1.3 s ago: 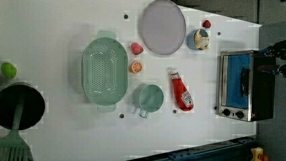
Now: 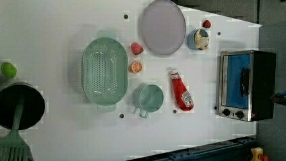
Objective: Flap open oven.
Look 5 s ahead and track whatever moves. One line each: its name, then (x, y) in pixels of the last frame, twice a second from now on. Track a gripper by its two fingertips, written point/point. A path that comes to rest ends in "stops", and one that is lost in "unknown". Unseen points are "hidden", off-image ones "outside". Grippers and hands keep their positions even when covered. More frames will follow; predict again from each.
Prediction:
blue oven door with black handle: (238, 82) (238, 82) (238, 82) (238, 82) (238, 82) (238, 82) (235, 82) (228, 81) (219, 81) (215, 80) (214, 80)
robot gripper: (271, 97)/(272, 100) (272, 92)/(272, 95) (268, 86)/(268, 88) (254, 85)/(254, 88) (247, 85)/(247, 87) (245, 84)/(245, 86) (238, 82)/(238, 85) (225, 81)/(225, 83) (211, 80)/(211, 83) (205, 80)/(205, 82) (209, 77)/(209, 80)

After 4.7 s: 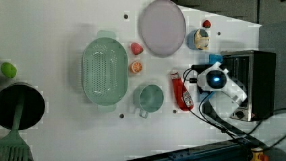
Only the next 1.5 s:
robot gripper: (204, 80)/(204, 82) (213, 74)/(214, 78) (226, 73)/(228, 77) (255, 86)/(257, 90)

